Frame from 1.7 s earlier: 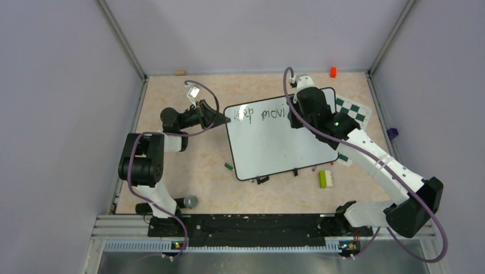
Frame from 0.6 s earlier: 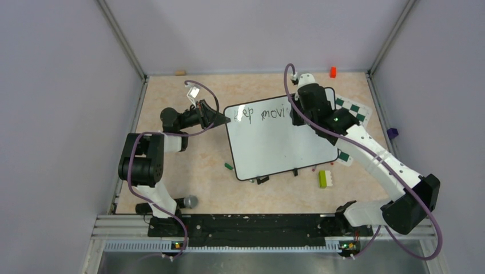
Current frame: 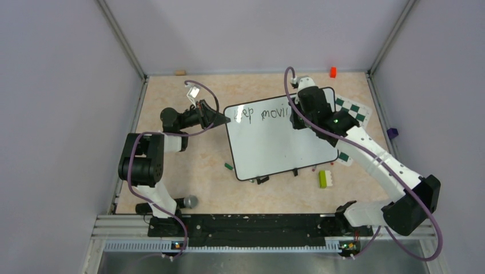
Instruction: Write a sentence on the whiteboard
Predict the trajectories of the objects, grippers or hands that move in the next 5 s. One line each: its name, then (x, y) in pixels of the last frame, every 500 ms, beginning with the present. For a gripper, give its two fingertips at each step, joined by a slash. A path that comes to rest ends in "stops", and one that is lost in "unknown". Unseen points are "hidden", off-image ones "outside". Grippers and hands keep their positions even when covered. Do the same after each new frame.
black marker: (292, 117) (293, 114) (294, 111) (296, 111) (300, 111) stops
robot's right gripper: (293, 118)/(294, 117) (292, 114)/(293, 113) (295, 110)/(297, 110) (296, 113)/(298, 113) (297, 115)/(299, 115) (303, 111)/(305, 110) stops

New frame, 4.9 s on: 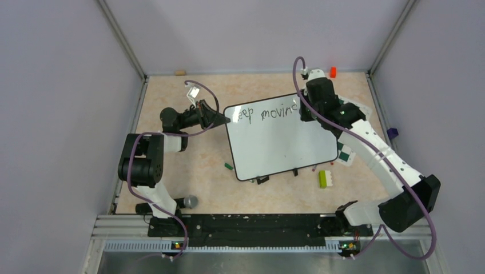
black marker: (301, 111) (301, 112) (301, 114) (299, 117) (302, 116) (303, 117) (302, 120) (297, 125) (271, 131) (256, 131) (252, 133)
robot's right gripper: (302, 110)/(304, 110) (301, 107)/(303, 107) (303, 117)/(305, 116) (299, 118)/(301, 118) (302, 114)/(304, 114) (302, 115)/(304, 114) (302, 118)/(304, 117) (298, 123)/(300, 123) (272, 141)/(274, 140) (258, 134)/(260, 134) (257, 135)/(259, 134)

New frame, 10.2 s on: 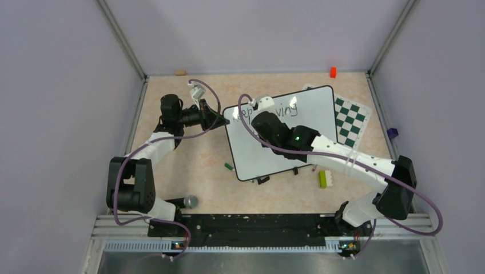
robot's right gripper: (264, 132)/(266, 131) (265, 135)/(266, 134) (265, 140)/(267, 139) (265, 144)/(267, 144) (266, 141)/(267, 141) (266, 134)/(267, 134) (266, 131)/(267, 131) (267, 131)/(269, 130) (269, 133)/(271, 132) (265, 136)/(267, 135) (273, 131)/(274, 130)

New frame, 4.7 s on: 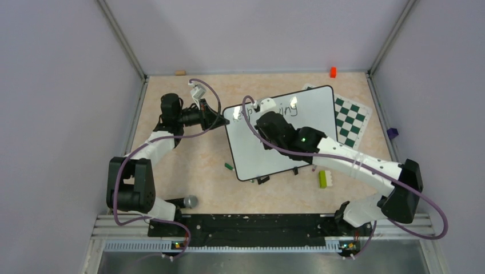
black marker: (259, 129) (265, 129) (270, 128) stops
robot's right gripper: (264, 135)/(266, 134) (278, 129)/(280, 128) (276, 133)/(278, 132) (274, 133)/(276, 132) (272, 132)/(274, 131) (272, 131)/(273, 130) (273, 134)/(275, 133) (274, 134)/(276, 133) (275, 127)/(276, 127) (276, 131)/(278, 131) (277, 134)/(279, 133)

